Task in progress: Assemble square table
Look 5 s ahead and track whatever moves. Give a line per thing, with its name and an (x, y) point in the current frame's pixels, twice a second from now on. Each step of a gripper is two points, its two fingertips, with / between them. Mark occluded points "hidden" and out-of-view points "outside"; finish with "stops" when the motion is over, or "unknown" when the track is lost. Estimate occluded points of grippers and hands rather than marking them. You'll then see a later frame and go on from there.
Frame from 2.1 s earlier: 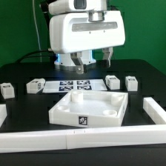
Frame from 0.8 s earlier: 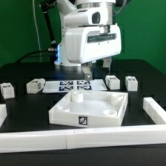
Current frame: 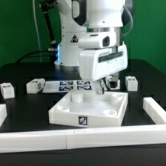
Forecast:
white square tabletop: (90, 108) (88, 108) (82, 108) (82, 108) (93, 110) (99, 112) (116, 114) (118, 115) (120, 115) (121, 116) (121, 116)
gripper: (101, 94)/(113, 88) (97, 96)/(106, 92) (101, 94)/(102, 94) (101, 94)/(102, 94) (109, 96)/(109, 96) (108, 96)/(109, 96) (115, 97)/(115, 97) (116, 99)/(115, 98) (116, 100)/(115, 99) (118, 102)/(113, 97) (118, 103)/(113, 97)

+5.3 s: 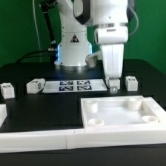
white table leg: (131, 83) (131, 83) (131, 83) (131, 83) (131, 83) (131, 83) (131, 83) (131, 83) (132, 83) (133, 83) (133, 79)
gripper: (114, 89)/(114, 85) (127, 72)/(138, 69) (124, 73)/(141, 70) (127, 75)/(148, 72) (128, 76)/(150, 74) (125, 77)/(147, 76) (126, 80)/(147, 79) (125, 81)/(147, 81) (127, 82)/(147, 81) (132, 82)/(142, 82) (132, 82)/(142, 82)

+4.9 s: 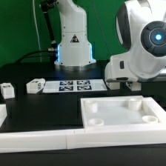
white table leg: (133, 83) (131, 63) (133, 61) (136, 53) (139, 50) (144, 55) (146, 67) (147, 79) (150, 89) (152, 97) (153, 100)
gripper: (132, 82)/(142, 82) (130, 62)/(141, 61) (130, 53)/(141, 52) (129, 47)/(141, 45) (131, 39)/(144, 37) (139, 37)/(154, 33) (136, 46)/(150, 43) (139, 65)/(153, 62) (141, 74)/(156, 72) (145, 81)/(159, 78) (145, 82)/(159, 79)

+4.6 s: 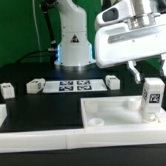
white table leg: (152, 98) (153, 100) (153, 103) (153, 103) (153, 103) (153, 103) (153, 103) (153, 103) (152, 104) (151, 104) (150, 103)
gripper: (145, 82)/(159, 79) (145, 83)/(159, 81) (146, 87)/(160, 84) (137, 89)/outside (137, 89)/outside (143, 87)/outside (134, 90)/(165, 84) (139, 96)/outside (147, 95)/outside (143, 94)/(159, 93) (147, 90)/(155, 92)

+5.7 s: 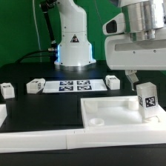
white table leg: (148, 102) (148, 102) (148, 103) (150, 103) (151, 103) (152, 103) (151, 103) (151, 103) (151, 104) (154, 104) (152, 104)
gripper: (141, 90)/outside (134, 93)/outside (141, 94)/(161, 92) (142, 93)/(157, 93) (143, 92)/(150, 95) (145, 91)/(156, 95) (135, 94)/outside (137, 94)/(165, 93) (143, 94)/(156, 94) (149, 92)/(154, 95) (149, 92)/(155, 97)

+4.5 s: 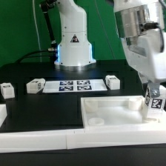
white table leg: (154, 104) (152, 104) (151, 105) (151, 105) (152, 105) (153, 105) (153, 105) (151, 105) (151, 105) (152, 105) (153, 106)
gripper: (149, 92)/(154, 95) (149, 92)/(155, 97) (143, 92)/outside (138, 97)/outside (146, 97)/(160, 99) (149, 96)/(158, 99) (157, 96)/(159, 101) (143, 97)/outside (135, 98)/outside (144, 99)/(159, 100) (144, 98)/(154, 101)

